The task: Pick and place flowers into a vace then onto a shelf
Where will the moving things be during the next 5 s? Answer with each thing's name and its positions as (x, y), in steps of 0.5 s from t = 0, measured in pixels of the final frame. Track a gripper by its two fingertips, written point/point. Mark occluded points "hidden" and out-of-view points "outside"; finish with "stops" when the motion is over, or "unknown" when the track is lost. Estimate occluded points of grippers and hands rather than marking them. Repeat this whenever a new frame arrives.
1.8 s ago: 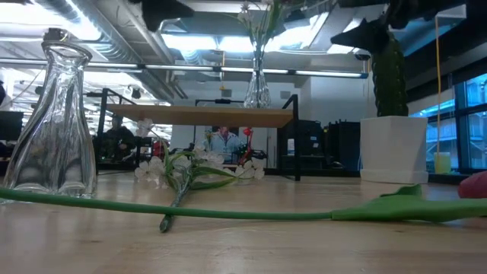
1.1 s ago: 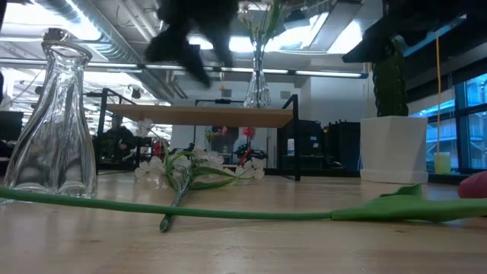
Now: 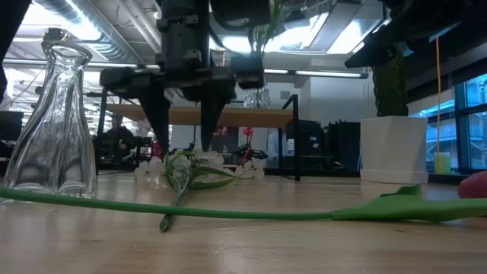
white blossom sprig with green leaves: (194, 174) (194, 174) (195, 174) (207, 165) (236, 118) hidden hidden hidden hidden hidden hidden
robot's left gripper: (170, 150)/(205, 148) (168, 186)/(205, 187) (172, 198)/(198, 200) (187, 191)/(188, 191) (225, 87)/(225, 87) outside outside outside outside outside outside
robot's right gripper: (369, 36)/(344, 58) (370, 38)/(345, 60) (370, 38)/(345, 60) (370, 39)/(345, 60) (370, 39)/(345, 60) (370, 38)/(345, 60) (354, 4)/(332, 33) outside/(327, 29) outside/(311, 36) outside/(298, 36) outside/(298, 36)

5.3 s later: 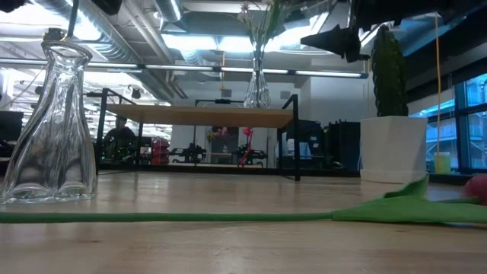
white blossom sprig with green leaves: (74, 17) (71, 24) (77, 42) (80, 48) (82, 53) (86, 59) (91, 62) stops
clear glass vase: (53, 126) (53, 126) (55, 127) (58, 128) (62, 129) (66, 130) (72, 131) stops
robot's left gripper: outside outside outside outside outside (107, 26)/(106, 25) (123, 24)/(113, 16) (129, 28)/(107, 11) (131, 32)/(104, 7) (137, 44)/(114, 21) (131, 33)/(109, 9)

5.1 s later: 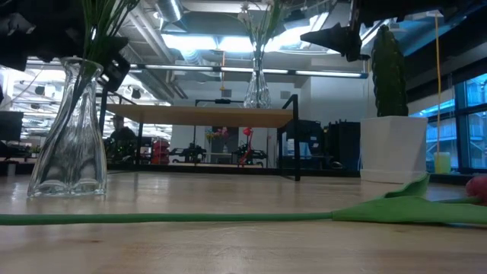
pink tulip with long green stem: (321, 211) (321, 211) (321, 211) (321, 211) (321, 211) (321, 211) (321, 211) (321, 211) (321, 211) (322, 210) (336, 212)
robot's left gripper: (128, 42)/(106, 19) (126, 39)/(109, 17) outside outside stops
robot's right gripper: outside/(298, 29) outside/(298, 28) outside/(298, 32) outside/(315, 36) outside/(398, 15) outside (329, 83)/(460, 135) (361, 84)/outside (330, 163)/(455, 188) (356, 200)/(485, 220) (334, 205)/(421, 199)

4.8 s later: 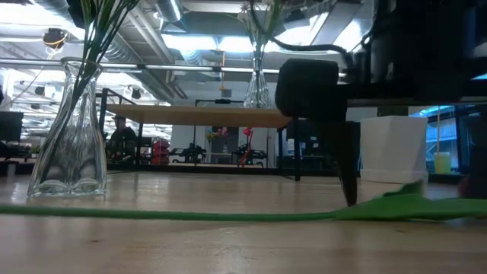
pink tulip with long green stem: (323, 209) (356, 215) (356, 215) (357, 214) (364, 210) (372, 206) (374, 197) hidden hidden hidden hidden
robot's right gripper: (347, 206)/(460, 213) (320, 202)/(383, 187) (312, 202)/(377, 190) (312, 204)/(379, 195) (320, 204)/(359, 200) (327, 201)/(345, 199) (331, 197)/(333, 196) (258, 72)/(259, 72) outside outside outside

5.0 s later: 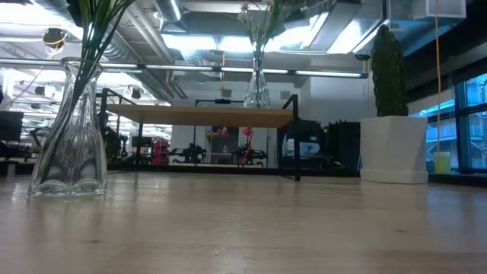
white blossom sprig with green leaves: (88, 65) (88, 65) (88, 65) (88, 65) (88, 65) (88, 65) (88, 65) (88, 65) (88, 65) (88, 65) (103, 60)
pink tulip with long green stem: hidden hidden hidden hidden hidden hidden (307, 27) (263, 88) hidden hidden (78, 19)

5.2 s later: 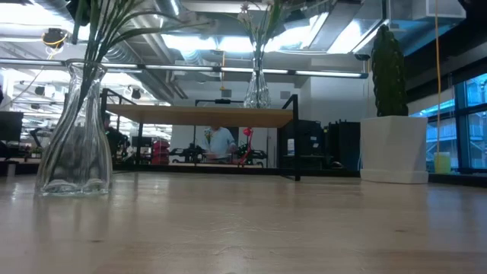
pink tulip with long green stem: (78, 19) (88, 38) (85, 53) (83, 67) (82, 77) (82, 85) stops
robot's left gripper: outside outside outside outside outside outside outside outside outside (78, 44)/(53, 25) (84, 50)/(55, 31)

